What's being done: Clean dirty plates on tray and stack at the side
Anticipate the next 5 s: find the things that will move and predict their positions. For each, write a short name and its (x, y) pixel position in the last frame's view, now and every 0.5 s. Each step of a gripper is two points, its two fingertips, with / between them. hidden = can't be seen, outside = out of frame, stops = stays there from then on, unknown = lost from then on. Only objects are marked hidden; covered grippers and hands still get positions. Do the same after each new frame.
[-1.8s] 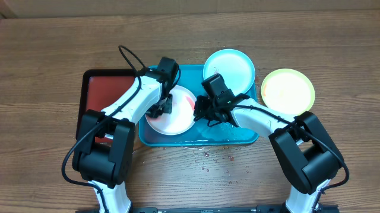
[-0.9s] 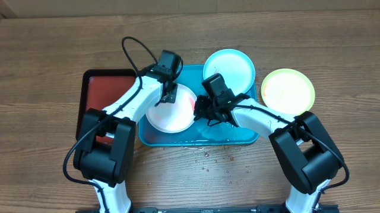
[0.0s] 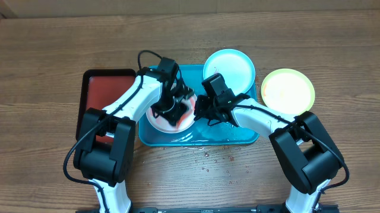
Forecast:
pale pink-white plate: (172, 109) (172, 108) (172, 109) (171, 109) (169, 114) (170, 112) (176, 104) (184, 92) (193, 83) stops
green and pink sponge: (177, 114) (169, 104) (170, 107) (180, 99) (168, 99) (153, 72) (148, 63) (148, 68) stops
robot's left gripper: (176, 119)/(176, 119) (171, 100)/(171, 100) (163, 115)/(163, 115) (179, 92)/(179, 92) (160, 99)/(160, 99) (153, 66)/(154, 66) (148, 70)/(149, 70) stops
robot's right gripper: (197, 109)/(197, 109) (197, 109)/(197, 109) (197, 109)/(197, 109) (197, 109)/(197, 109) (194, 110)/(195, 110) (195, 111)/(195, 111) (206, 105)/(206, 105) (214, 95)/(214, 95) (222, 89)/(222, 89) (220, 90)/(220, 90) (218, 91)/(218, 91)

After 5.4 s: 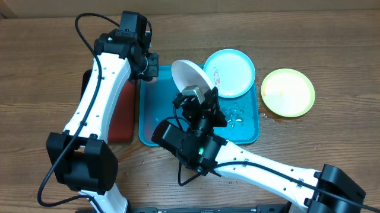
pale pink-white plate: (194, 82) (191, 87) (197, 83) (211, 81) (247, 75) (279, 78) (292, 90) (289, 92) stops
light blue plate: (229, 73) (229, 73) (229, 73) (229, 73) (229, 73) (229, 73) (229, 73) (229, 73) (229, 73) (222, 81) (199, 101)
robot's right gripper: (218, 91)/(218, 91) (213, 97)/(213, 97) (216, 94)/(216, 94) (223, 95)/(223, 95) (239, 91)/(239, 91) (314, 97)/(314, 97) (313, 103)/(317, 107) (276, 81)/(282, 85) (244, 89)/(249, 92) (242, 94)/(243, 95) (208, 115)/(215, 117)

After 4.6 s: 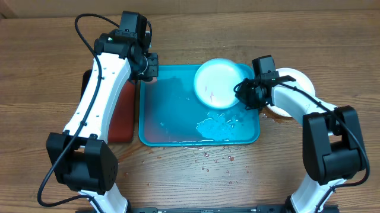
light blue plate: (220, 83) (194, 105) (188, 109) (189, 109) (189, 109) (189, 106) (189, 95) (187, 95) (182, 98) (178, 101) (177, 101)
green and pink sponge: (148, 69) (148, 69) (148, 69) (149, 69) (149, 69) (150, 69) (152, 71) (165, 87) (166, 99) (164, 99) (166, 94)
robot's left gripper: (149, 72)/(149, 72) (149, 72)/(149, 72) (149, 70)/(150, 70) (150, 72)/(150, 72) (150, 72)/(150, 72) (150, 71)/(150, 71) (152, 73)/(152, 73) (171, 88)/(172, 88) (168, 100)/(168, 100) (155, 98)/(155, 98) (169, 107)/(169, 107)
robot's right gripper: (239, 97)/(240, 97) (208, 107)/(218, 109) (211, 92)/(216, 90) (209, 99)/(214, 96) (209, 99)/(212, 97) (212, 98)/(212, 98) (213, 101)/(213, 101) (212, 102)/(212, 102) (202, 108)/(202, 108) stops

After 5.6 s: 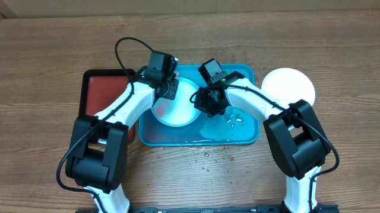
light blue plate: (176, 102) (176, 102) (176, 102) (176, 102) (176, 105) (175, 105) (175, 106) (173, 106) (170, 108) (168, 114) (170, 112)
green and pink sponge: (168, 88) (172, 93) (174, 96) (168, 88) (164, 97) (162, 101) (160, 106) (165, 106) (167, 98) (162, 106) (170, 112)
robot's left gripper: (166, 85)/(166, 85) (162, 101)/(162, 101) (174, 96)/(174, 96) (165, 86)/(165, 86) (164, 103)/(164, 103) (178, 106)/(178, 106) (156, 104)/(156, 104) (175, 112)/(176, 112) (166, 94)/(166, 94) (157, 113)/(157, 113) (175, 116)/(175, 117)
robot's right gripper: (201, 109)/(201, 109) (201, 109)/(201, 109) (201, 109)/(201, 109) (201, 109)/(201, 109) (201, 109)/(201, 109) (201, 109)/(201, 109) (201, 109)/(201, 109) (198, 111)/(198, 111) stops

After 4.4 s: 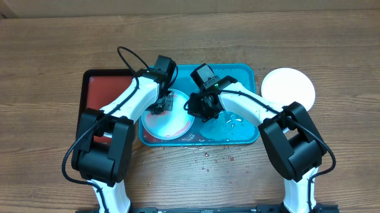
light blue plate: (168, 114) (169, 115) (175, 101) (173, 102) (171, 103) (183, 93) (199, 80) (216, 67) (221, 67) (226, 70) (228, 76)
green and pink sponge: (160, 103) (169, 117) (171, 92) (166, 90) (162, 87) stops
robot's left gripper: (156, 108)/(156, 108) (173, 122)/(173, 122) (170, 93)/(171, 93) (160, 90)/(160, 90) (163, 91)/(163, 91) stops
robot's right gripper: (194, 114)/(194, 114) (195, 114)/(195, 114) (198, 110)/(198, 110) (195, 107)/(196, 107) (196, 107)/(196, 107) (210, 104)/(210, 104) (236, 94)/(236, 94) (244, 79)/(244, 79) (244, 76)/(244, 76) (246, 76)/(246, 76) (258, 89)/(258, 89)

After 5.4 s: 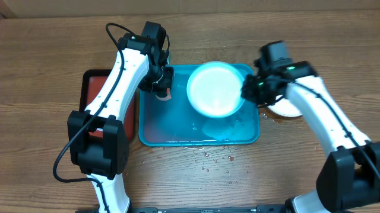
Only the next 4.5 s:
light blue plate: (216, 89) (283, 63) (294, 89) (289, 91) stops
green and pink sponge: (163, 88) (163, 88) (164, 86) (142, 84) (112, 91) (106, 106) (109, 108) stops
robot's left gripper: (164, 89)/(164, 89) (164, 90)/(164, 90) (165, 87)/(165, 87) (148, 89)/(148, 89) (111, 92)/(111, 92) (102, 110)/(102, 110) (87, 109)/(116, 106) (76, 63)/(113, 60) (75, 59)/(112, 56) (74, 59)/(112, 56)
robot's right gripper: (244, 95)/(244, 95) (305, 87)/(305, 87) (312, 107)/(312, 107) (291, 104)/(302, 115) (280, 76)/(299, 89) (255, 81)/(276, 90) (254, 83)/(278, 93) (284, 49)/(319, 62) (329, 58)/(372, 75) (328, 58)/(371, 75)

